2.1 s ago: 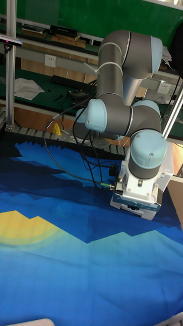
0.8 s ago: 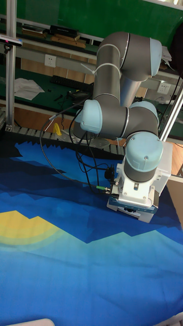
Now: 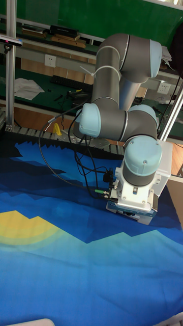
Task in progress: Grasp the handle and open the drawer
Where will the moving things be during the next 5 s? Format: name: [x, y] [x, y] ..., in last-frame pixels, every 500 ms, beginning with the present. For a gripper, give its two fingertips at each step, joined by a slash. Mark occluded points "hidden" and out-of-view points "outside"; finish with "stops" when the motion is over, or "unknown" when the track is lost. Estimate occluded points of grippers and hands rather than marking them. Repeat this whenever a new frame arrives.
translucent white drawer: [135, 195] [135, 196] [136, 196] [136, 196] [136, 197] [136, 197] [135, 197] [135, 198] [135, 198] stops
robot gripper: [126, 210]/[130, 211] [126, 210]/[130, 211] [126, 210]/[130, 212] [127, 211]/[131, 212] [127, 211]/[131, 212] [126, 212]/[130, 213] [126, 212]/[130, 213] [126, 212]/[130, 213] [126, 213]/[130, 214] [125, 213]/[129, 214] [125, 214]/[129, 214]

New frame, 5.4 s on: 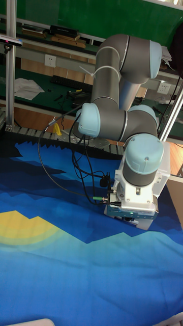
translucent white drawer: [134, 199] [134, 201] [134, 201] [134, 202] [134, 202] [134, 201] [133, 201] [133, 204] [133, 208] stops
white plastic cabinet: [142, 175] [142, 175] [142, 175] [142, 175] [141, 174] [141, 174] [141, 174] [140, 174] stops
robot gripper: [124, 214]/[128, 215] [125, 216]/[129, 216] [125, 216]/[129, 217] [125, 217]/[129, 218] [125, 217]/[129, 218] [125, 216]/[129, 217] [125, 216]/[129, 217] [125, 220]/[129, 220] [125, 224]/[129, 224] [127, 225]/[131, 226] [127, 224]/[131, 224]

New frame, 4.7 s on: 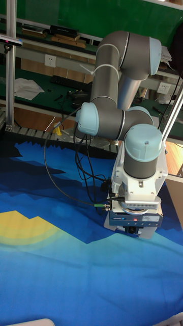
robot gripper: [127, 225]/[131, 226] [127, 222]/[131, 222] [127, 221]/[131, 222] [126, 222]/[130, 223] [127, 225]/[131, 225] stops

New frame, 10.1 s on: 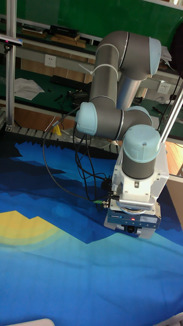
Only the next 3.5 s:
translucent white drawer: [134, 209] [133, 208] [133, 207] [135, 207] [136, 207] [137, 208] [137, 208] [138, 209]
white plastic cabinet: [140, 175] [141, 176] [142, 176] stops
robot gripper: [126, 225]/[130, 225] [124, 224]/[128, 225] [123, 223]/[127, 224] [124, 223]/[128, 224] [126, 223]/[130, 224] [128, 224]/[132, 225] [130, 225]/[134, 225] [131, 226]/[135, 226]

